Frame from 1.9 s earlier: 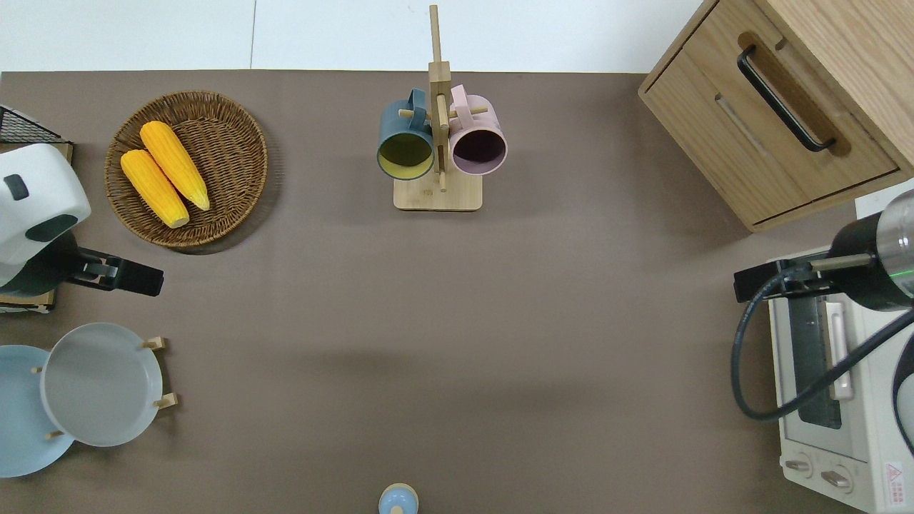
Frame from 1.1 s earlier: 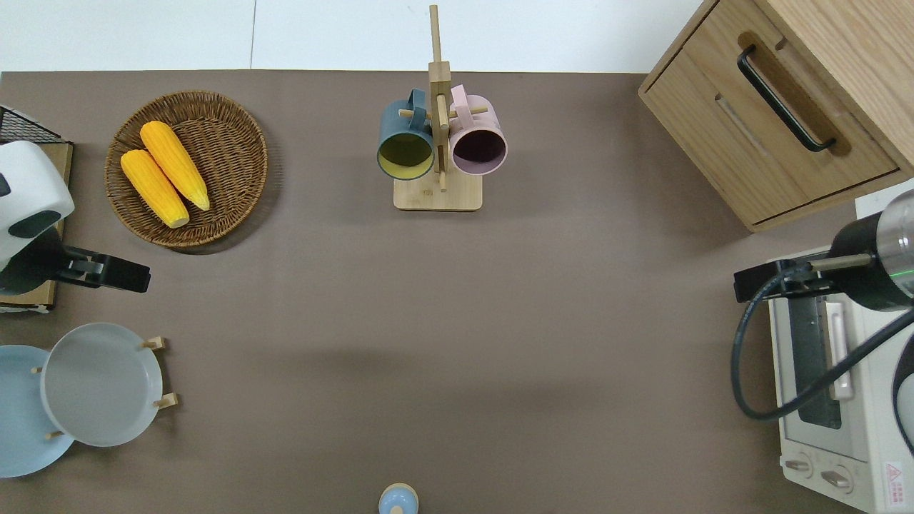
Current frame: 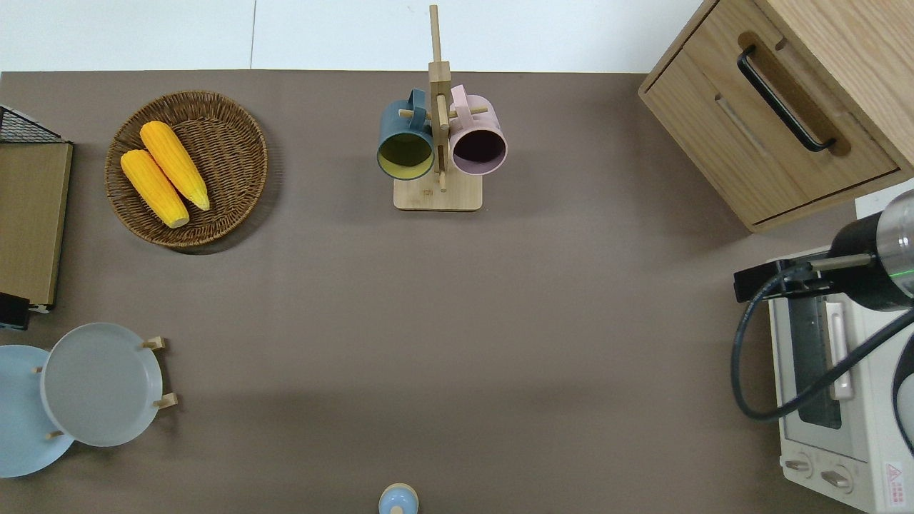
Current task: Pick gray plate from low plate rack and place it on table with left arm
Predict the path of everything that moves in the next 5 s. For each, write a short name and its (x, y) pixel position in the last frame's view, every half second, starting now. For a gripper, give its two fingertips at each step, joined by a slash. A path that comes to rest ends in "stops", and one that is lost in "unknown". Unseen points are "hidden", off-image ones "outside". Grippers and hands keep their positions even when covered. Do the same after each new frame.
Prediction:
gray plate: (101, 384) (101, 384) (101, 384) (101, 384) (101, 384) (101, 384) (100, 383) (90, 375) (96, 368) (123, 374) (159, 387)
left gripper: (27, 316)/(24, 311) (30, 338)/(27, 330) (56, 372)/(49, 367) (88, 384)/(82, 382) (95, 387)/(89, 386) (83, 388)/(75, 387) (78, 385)/(71, 384) (65, 375)/(57, 373) (70, 365)/(62, 363) (95, 373)/(88, 369) (129, 385)/(116, 381)

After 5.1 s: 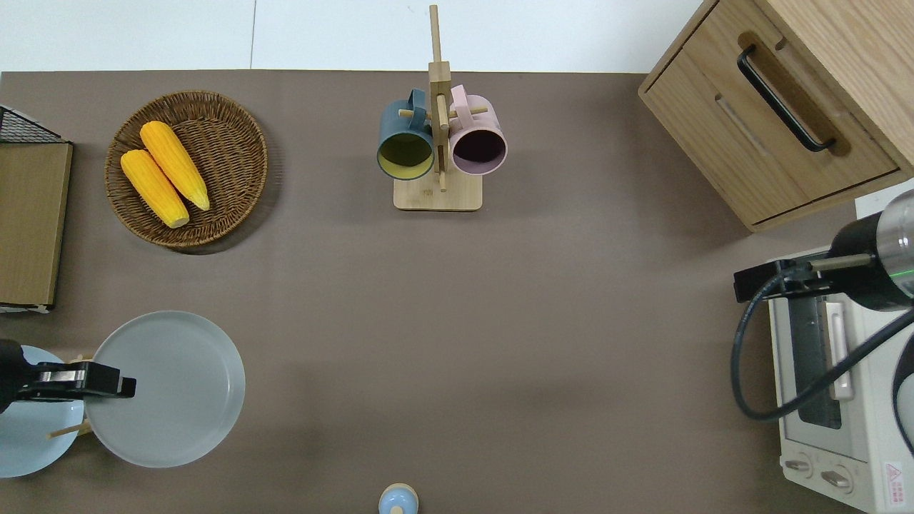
gray plate: (164, 388) (191, 418) (211, 417) (247, 418) (267, 419) (273, 420) (278, 418) (285, 415) stops
left gripper: (134, 387)/(120, 383) (162, 416)/(151, 413) (184, 415)/(176, 414) (223, 415)/(216, 414) (243, 415)/(237, 415) (251, 415)/(246, 415) (243, 408)/(236, 407) (229, 396)/(220, 395) (214, 384)/(204, 383) (180, 361)/(170, 363) (146, 339)/(135, 343)

